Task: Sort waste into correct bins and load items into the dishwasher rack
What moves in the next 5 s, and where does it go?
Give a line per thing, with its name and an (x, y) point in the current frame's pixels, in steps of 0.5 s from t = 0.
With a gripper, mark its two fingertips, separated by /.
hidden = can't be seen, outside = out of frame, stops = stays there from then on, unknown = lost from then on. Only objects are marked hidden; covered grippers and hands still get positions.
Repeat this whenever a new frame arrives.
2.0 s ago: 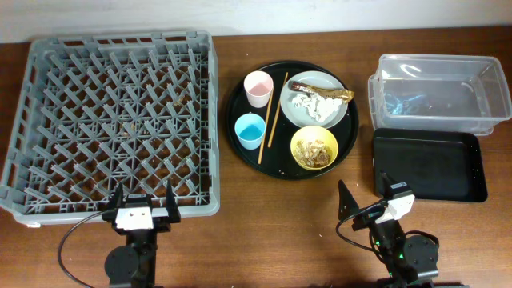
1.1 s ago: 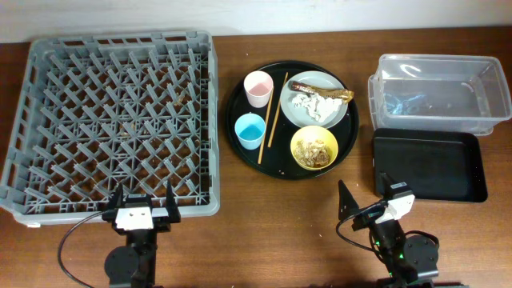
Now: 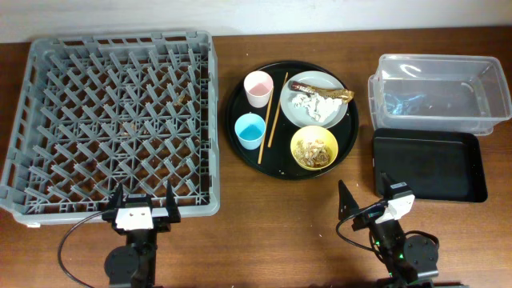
gold-brown wrapper: (322, 91) (322, 91) (322, 91) (322, 91) (322, 91) (322, 91) (322, 94) (357, 93) (391, 92) (412, 90) (414, 91)
crumpled white napkin: (317, 106) (317, 106) (317, 106) (317, 106) (317, 106) (317, 106) (322, 107) (353, 110) (384, 112) (403, 114) (403, 114)
robot's right gripper: (340, 182)/(378, 172) (340, 182)/(378, 172) (338, 183)/(376, 170) (351, 148)/(396, 135) (315, 71)/(351, 64) (310, 102)/(336, 85) (311, 109)/(328, 98) (329, 70)/(329, 70) (433, 74)/(438, 76) (396, 58)/(427, 67) (274, 134)/(290, 131)

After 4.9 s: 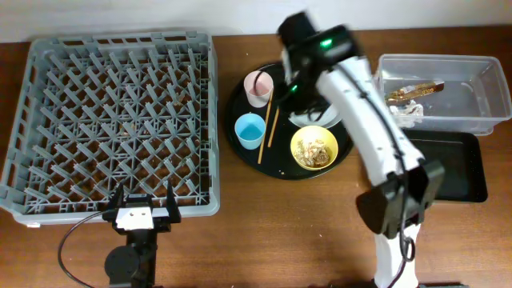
yellow bowl: (314, 148) (314, 148) (324, 151) (371, 159) (412, 164) (422, 154) (422, 154) (424, 152) (429, 151) (435, 149) (434, 146)
food scraps: (313, 153) (313, 153) (324, 155) (374, 165) (417, 171) (426, 168) (426, 166) (427, 167) (427, 172) (428, 178) (428, 181)
robot's right gripper: (283, 115)/(303, 111) (285, 154)/(300, 150) (294, 158)/(294, 158) (331, 142)/(331, 142) (397, 154)/(397, 154) (415, 145)/(415, 145) (419, 147)/(419, 147) (419, 142)/(419, 142) (424, 144)/(424, 144) (445, 146)/(445, 147) (450, 140)/(450, 140)

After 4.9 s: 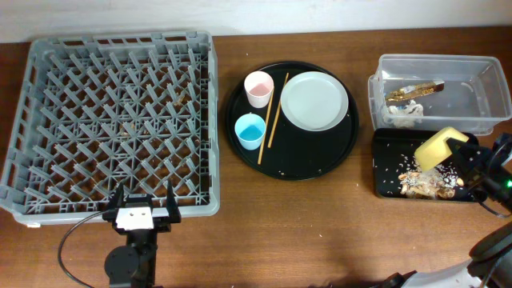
yellow bowl: (440, 148) (412, 139) (377, 133) (318, 139) (318, 143) stops
blue cup: (250, 131) (250, 131) (250, 131) (250, 131) (250, 131) (250, 131) (250, 131) (267, 123) (278, 117) (286, 111) (294, 123)
robot's left gripper: (122, 185)/(166, 182) (122, 185)/(166, 182) (122, 185)/(166, 182) (122, 185)/(166, 182) (122, 185)/(166, 182) (122, 185)/(166, 182) (122, 185)/(166, 182) (122, 185)/(166, 182) (152, 162)/(194, 173) (204, 118)/(225, 128) (219, 127)/(228, 136)
robot's right gripper: (449, 140)/(449, 140) (452, 138)/(452, 138) (349, 112)/(349, 112) (296, 140)/(296, 140) (291, 154)/(305, 150) (261, 114)/(276, 114) (259, 127)/(270, 127) (270, 132)/(270, 132) (305, 105)/(306, 105) (303, 103)/(303, 103) (312, 125)/(313, 125)

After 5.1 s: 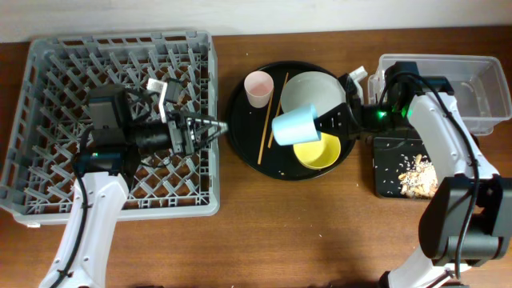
blue cup: (296, 126) (281, 126) (266, 104) (263, 93) (255, 100) (250, 102) (230, 87) (191, 91) (183, 131) (183, 148) (184, 156)
robot's left gripper: (216, 120)/(228, 126) (235, 100)/(242, 91) (247, 115)/(250, 101) (250, 118)/(253, 104) (248, 118)/(251, 102) (249, 115)/(250, 106) (224, 95)/(225, 90) (188, 102)/(196, 89) (159, 152)/(183, 145) (172, 178)/(195, 173) (167, 180)/(191, 175)
robot's right gripper: (311, 125)/(311, 125) (296, 122)/(296, 122) (272, 90)/(272, 90) (273, 86)/(273, 86) (267, 102)/(267, 102) (262, 98)/(262, 98) (266, 93)/(271, 96) (270, 100)/(279, 105) (269, 103)/(282, 109) stops

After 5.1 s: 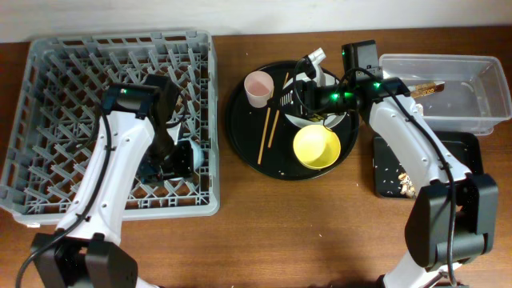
pink cup: (258, 89) (258, 89) (258, 89) (258, 89) (258, 89) (258, 89) (257, 92) (257, 79) (254, 78) (226, 85) (225, 79)
robot's left gripper: (166, 184)/(190, 180) (171, 173)/(192, 169) (175, 137)/(202, 132) (167, 173)/(196, 167) (181, 146)/(208, 139) (158, 115)/(193, 108) (156, 119)/(191, 112) (202, 110)/(233, 100) (228, 106)/(243, 98) stops
robot's right gripper: (269, 104)/(282, 109) (269, 104)/(282, 110) (270, 106)/(282, 112) (270, 108)/(283, 113) (272, 108)/(284, 112) (265, 75)/(289, 76) (271, 92)/(272, 92) (274, 78)/(274, 78) (273, 73)/(273, 73) (240, 81)/(240, 81) (237, 87)/(237, 87)

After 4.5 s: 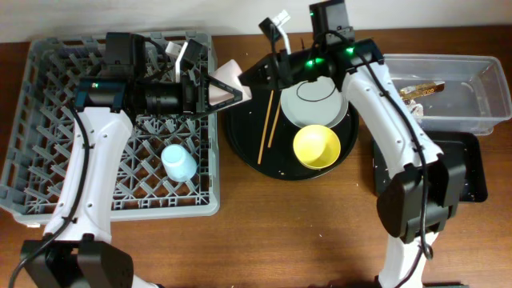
yellow bowl: (317, 147) (317, 147) (317, 147) (317, 147) (317, 147) (317, 147) (317, 147) (317, 147) (302, 128) (220, 46) (165, 47)
pink cup: (226, 85) (225, 79) (224, 73) (221, 73) (210, 94) (199, 115) (190, 132) stops
robot's left gripper: (229, 103)/(243, 96) (230, 102)/(239, 98) (226, 81)/(237, 75) (213, 82)/(226, 73) (175, 118)/(201, 114) (173, 135)/(202, 133) (195, 98)/(236, 98) (280, 133)/(305, 140) (296, 145)/(296, 145) (167, 35)/(167, 35) (147, 50)/(147, 50)
robot's right gripper: (240, 81)/(240, 81) (237, 87)/(237, 87) (235, 73)/(235, 73) (238, 70)/(245, 75) (282, 100)/(298, 105) (286, 105)/(303, 110) (340, 95)/(368, 100) (383, 118)/(425, 130) (383, 118)/(424, 130) (384, 115)/(425, 126) (383, 114)/(425, 125)

